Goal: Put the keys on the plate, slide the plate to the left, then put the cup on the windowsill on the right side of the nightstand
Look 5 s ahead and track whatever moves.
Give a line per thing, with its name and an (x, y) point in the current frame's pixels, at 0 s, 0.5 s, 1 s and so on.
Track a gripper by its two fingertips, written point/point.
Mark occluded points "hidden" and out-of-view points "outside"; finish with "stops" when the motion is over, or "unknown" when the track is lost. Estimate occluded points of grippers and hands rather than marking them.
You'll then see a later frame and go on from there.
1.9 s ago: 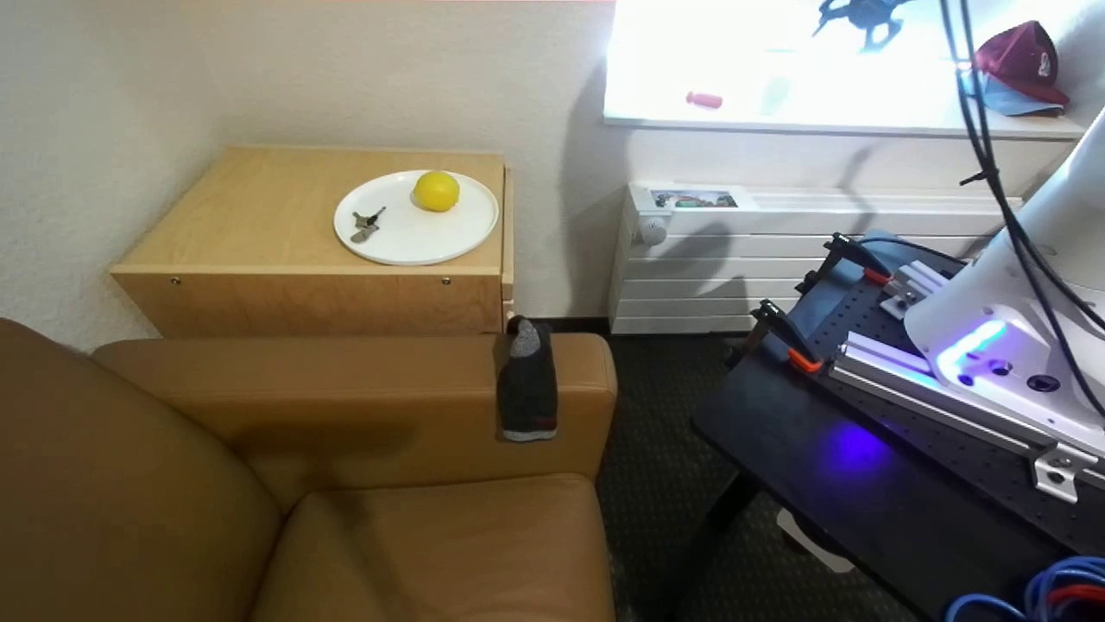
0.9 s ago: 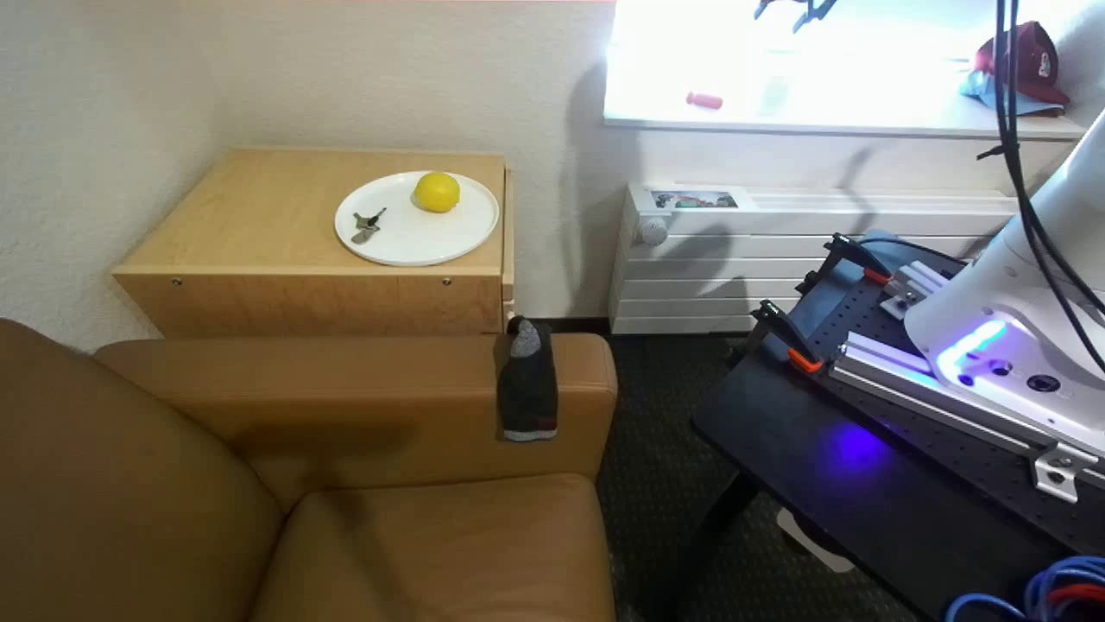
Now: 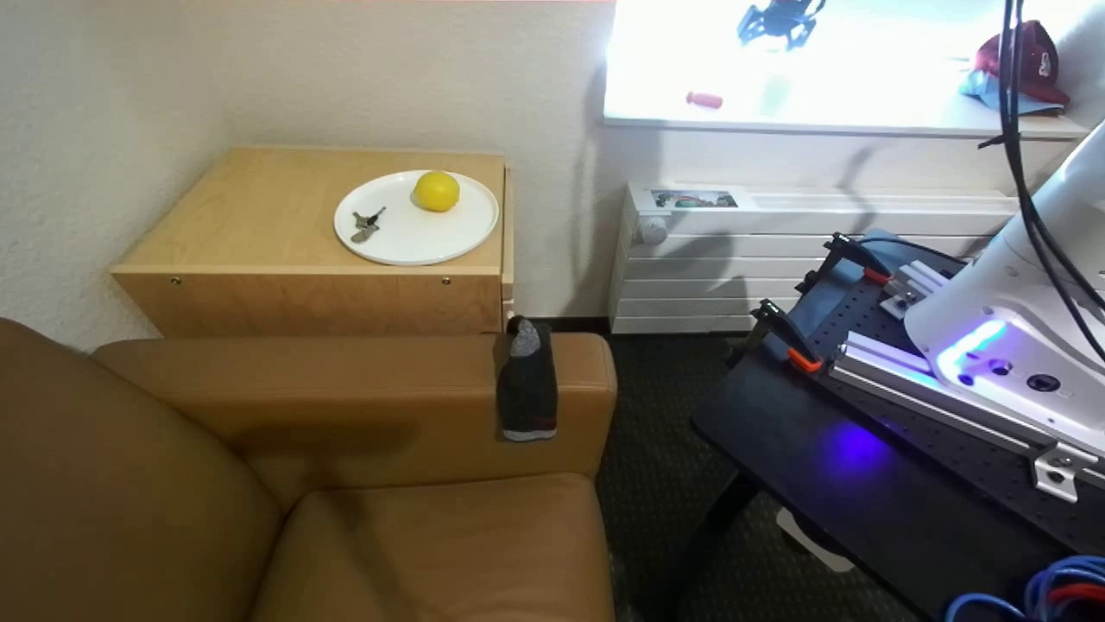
white cup: (777, 83) (777, 83) (777, 83) (779, 82) (787, 81) (800, 81) (798, 87) (735, 81) (677, 55) (641, 76) (547, 50)
gripper: (741, 56)/(777, 60) (742, 69)/(776, 72) (751, 79)/(767, 81) (764, 78)/(767, 78) (773, 75)/(775, 74) (789, 77)/(790, 76) (792, 82)/(793, 82) (732, 87)/(732, 86) (679, 63)/(679, 61) (640, 90)/(639, 88) (545, 60)/(544, 58)

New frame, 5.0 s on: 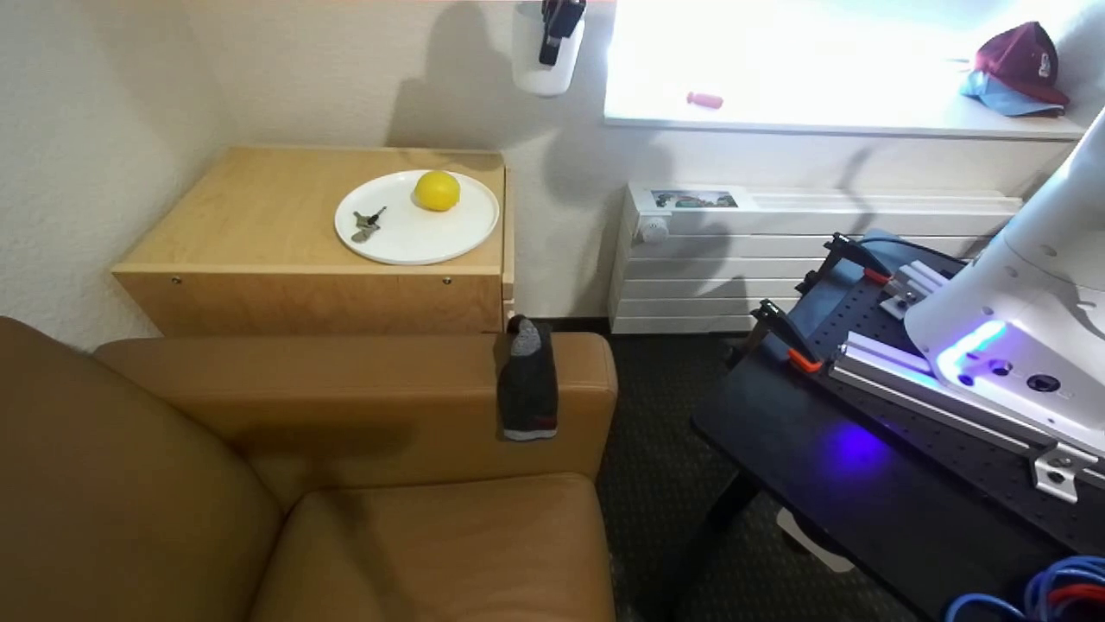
white cup: (547, 50) (539, 58) (490, 47) (490, 62) (482, 112) (465, 109) (477, 116) (477, 120) (472, 123) (477, 137) (481, 146)
gripper: (545, 60)/(544, 58) (538, 77)/(538, 75) (482, 60)/(482, 58) (484, 75)/(484, 74) (471, 121)/(472, 119) (450, 116)/(451, 114) (463, 124)/(465, 123) (460, 123)/(462, 122) (457, 130)/(458, 129) (460, 141)/(461, 140) (467, 155)/(469, 154)

